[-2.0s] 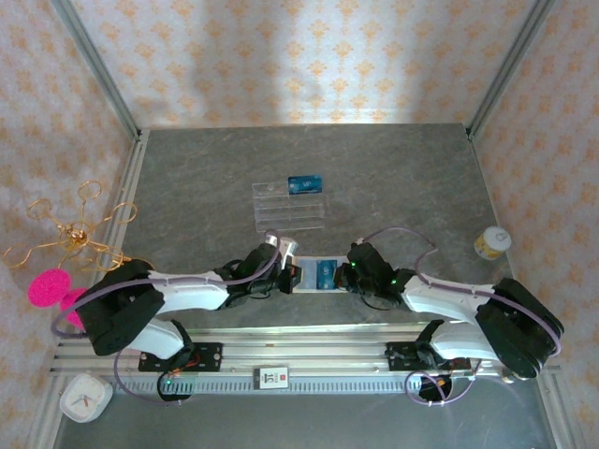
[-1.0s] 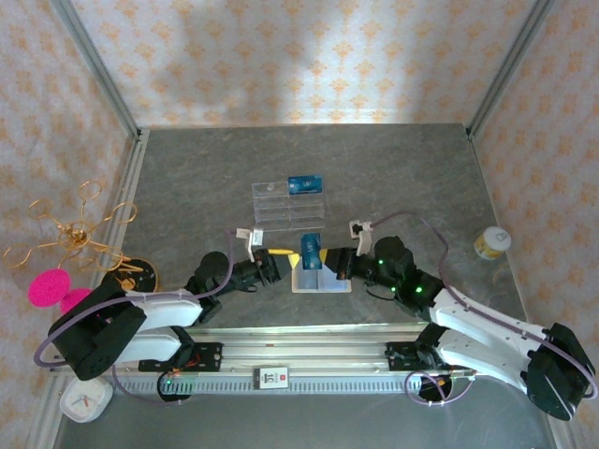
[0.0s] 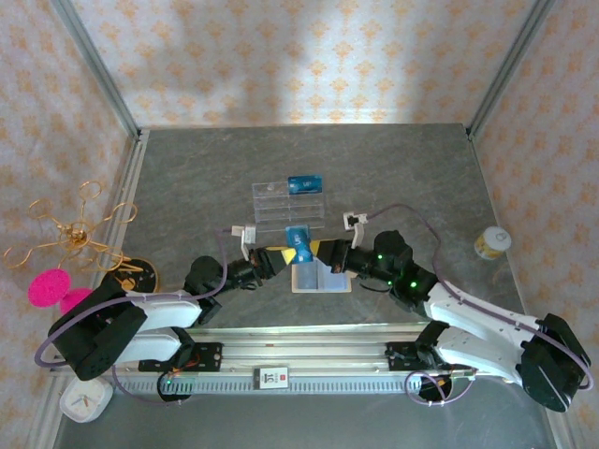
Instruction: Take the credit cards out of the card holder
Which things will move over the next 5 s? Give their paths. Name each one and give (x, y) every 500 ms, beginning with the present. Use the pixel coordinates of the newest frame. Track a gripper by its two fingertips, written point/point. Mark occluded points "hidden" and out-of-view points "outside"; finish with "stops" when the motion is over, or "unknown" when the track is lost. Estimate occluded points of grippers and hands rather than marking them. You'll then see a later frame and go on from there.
blue credit card: (299, 244) (308, 208) (316, 156) (310, 172) (306, 178) stops
robot's left gripper: (295, 251)/(295, 251) (303, 215)/(303, 215) (308, 160)/(308, 160) (304, 176)/(304, 176) (299, 177)/(300, 177) (299, 178)/(299, 178) (297, 178)/(297, 178) (297, 183)/(297, 183) (298, 171)/(300, 180) (282, 112)/(297, 124) (282, 216)/(294, 219)
robot's right gripper: (312, 244)/(312, 244) (342, 229)/(349, 229) (350, 240)/(359, 241) (360, 236)/(370, 239) (357, 230)/(366, 234) (356, 231)/(365, 235) (355, 229)/(364, 232) (355, 229)/(364, 232) (352, 227)/(362, 232) (319, 254)/(330, 253) (299, 270)/(311, 266)

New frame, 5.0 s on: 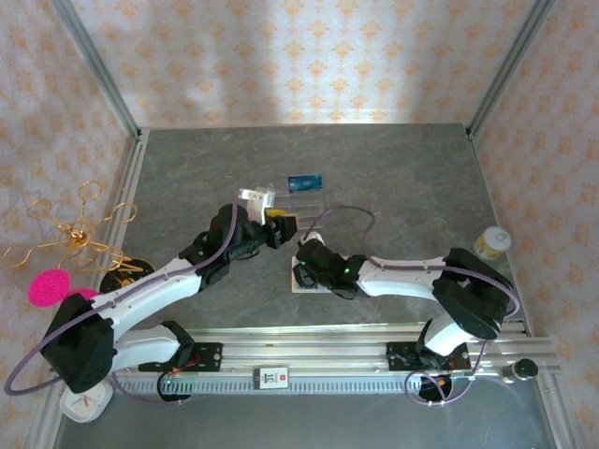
beige card holder: (322, 274) (319, 276) (313, 279) (307, 281) (307, 281) (307, 280) (308, 280) stops
robot's left gripper: (285, 212)/(297, 216) (273, 242)/(281, 242) (291, 263)/(291, 263) (319, 270)/(320, 270) (304, 264)/(304, 264) (284, 277)/(285, 278) (286, 276)/(286, 276) stops
robot's right gripper: (300, 270)/(312, 265) (306, 270)/(306, 270) (304, 273)/(304, 273) (316, 264)/(328, 264) (321, 268)/(328, 268) (295, 273)/(304, 273) (296, 277)/(303, 277) (302, 273)/(308, 273) (305, 270)/(312, 270) (305, 271)/(310, 271) (307, 274)/(311, 275)

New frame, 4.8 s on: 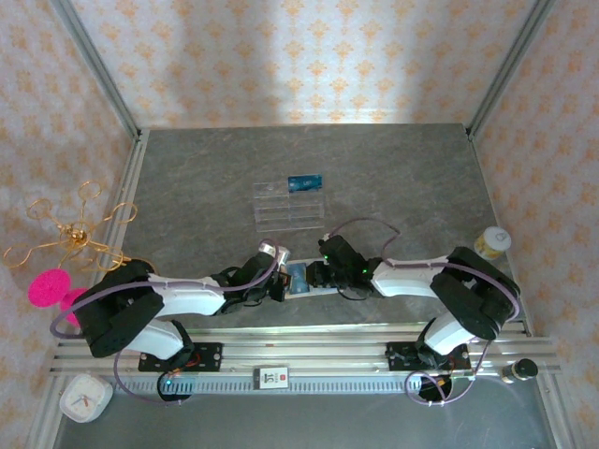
robot's right gripper: (308, 274)/(312, 275) (307, 273)/(311, 273) (308, 275)/(310, 276) (307, 275)/(307, 275) (315, 276)/(315, 276) (308, 276)/(311, 277) (308, 279)/(312, 279) (310, 279)/(310, 279) (315, 278)/(315, 278) (318, 279)/(318, 279) (319, 280)/(319, 280)

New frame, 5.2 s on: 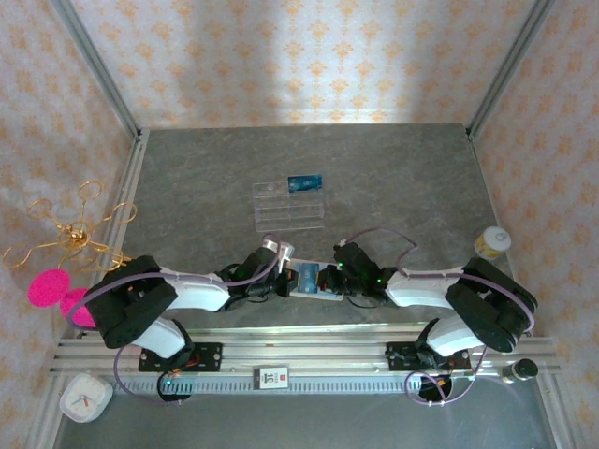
blue credit card: (308, 278) (310, 277) (310, 276) (320, 274) (324, 255) (314, 247) (304, 240) (299, 234) (307, 216) (315, 190) (310, 185)
robot's left gripper: (299, 276)/(299, 276) (300, 277)/(300, 277) (301, 277)/(301, 277) (301, 277)/(301, 277) (296, 253)/(300, 254) (285, 238)/(290, 243) (290, 240)/(290, 246) (291, 243)/(291, 244) (305, 227)/(305, 227) (312, 195)/(313, 195) (307, 181)/(307, 181)
robot's right gripper: (319, 280)/(319, 280) (315, 278)/(320, 279) (313, 276)/(316, 276) (326, 274)/(326, 274) (329, 255)/(329, 255) (318, 232)/(318, 232) (309, 235)/(309, 235) (304, 235)/(304, 235) (329, 222)/(336, 221) (352, 234)/(363, 236) (356, 238)/(367, 243)

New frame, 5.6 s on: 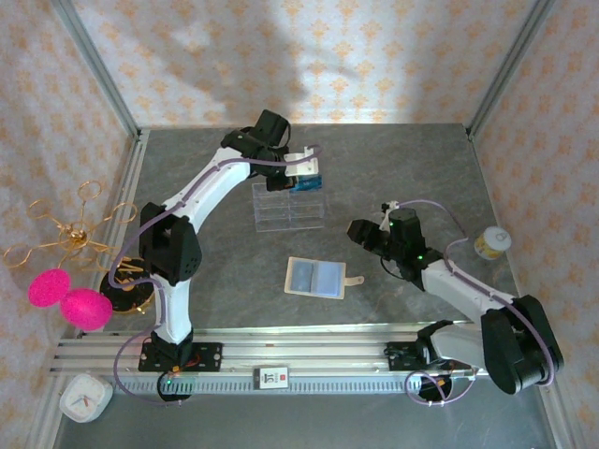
beige card holder: (315, 278) (315, 278) (315, 278) (315, 278) (315, 278) (315, 278) (314, 278) (311, 280) (303, 282) stops
robot's left gripper: (295, 179)/(295, 179) (298, 179)/(298, 179) (298, 179)/(298, 179) (298, 178)/(299, 182) (300, 138)/(305, 147) (273, 188)/(284, 191) (266, 218)/(274, 218) (284, 259)/(284, 259) (303, 277)/(303, 277) (320, 277)/(321, 277) (283, 270)/(283, 270)
robot's right gripper: (350, 227)/(361, 233) (350, 225)/(361, 231) (349, 226)/(360, 232) (347, 226)/(358, 232) (334, 231)/(346, 235) (294, 268)/(308, 263) (296, 274)/(300, 272) (300, 275)/(300, 275) (303, 271)/(313, 269) (325, 267)/(334, 267) (299, 274)/(305, 274)

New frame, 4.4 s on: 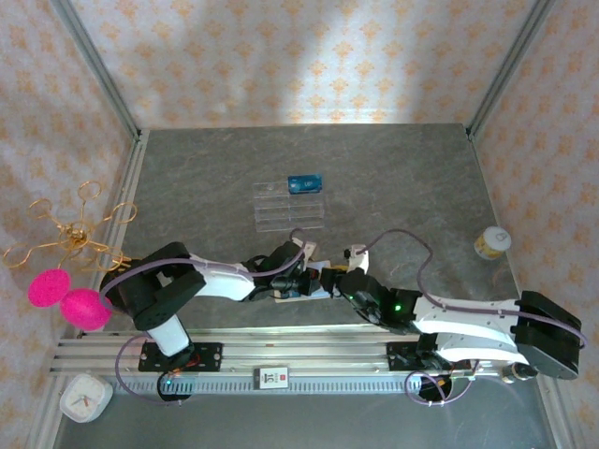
robot's left gripper: (322, 280)/(322, 280) (286, 263)/(286, 263) (282, 274)/(282, 274) (281, 279)/(282, 279) (279, 280)/(279, 281) (281, 279)/(281, 279) (282, 278)/(282, 278) (293, 275)/(293, 275) (293, 276)/(293, 276) stops
robot's right gripper: (324, 269)/(334, 268) (306, 270)/(313, 270) (296, 272)/(301, 273) (296, 275)/(301, 275) (298, 276)/(302, 277) (301, 275)/(301, 275) (308, 274)/(308, 274) (309, 276)/(309, 276) (311, 277)/(311, 277) (307, 276)/(311, 277) (306, 276)/(311, 276)

